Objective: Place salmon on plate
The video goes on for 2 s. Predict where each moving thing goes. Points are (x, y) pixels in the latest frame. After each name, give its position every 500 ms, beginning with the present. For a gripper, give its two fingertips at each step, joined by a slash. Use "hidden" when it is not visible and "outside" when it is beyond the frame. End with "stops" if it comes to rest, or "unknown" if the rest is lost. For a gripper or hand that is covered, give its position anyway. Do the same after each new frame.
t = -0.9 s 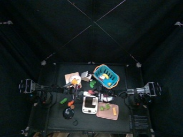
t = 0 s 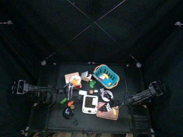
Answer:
pink salmon piece: (99, 108) (104, 110) (110, 111) (111, 112) hidden
robot's left gripper: (80, 91)/(79, 97) (76, 91)/(75, 97) stops
robot's right gripper: (100, 111)/(102, 109) (106, 111)/(108, 110) (109, 110)/(112, 110) (109, 111)/(112, 111) (109, 112)/(113, 112)

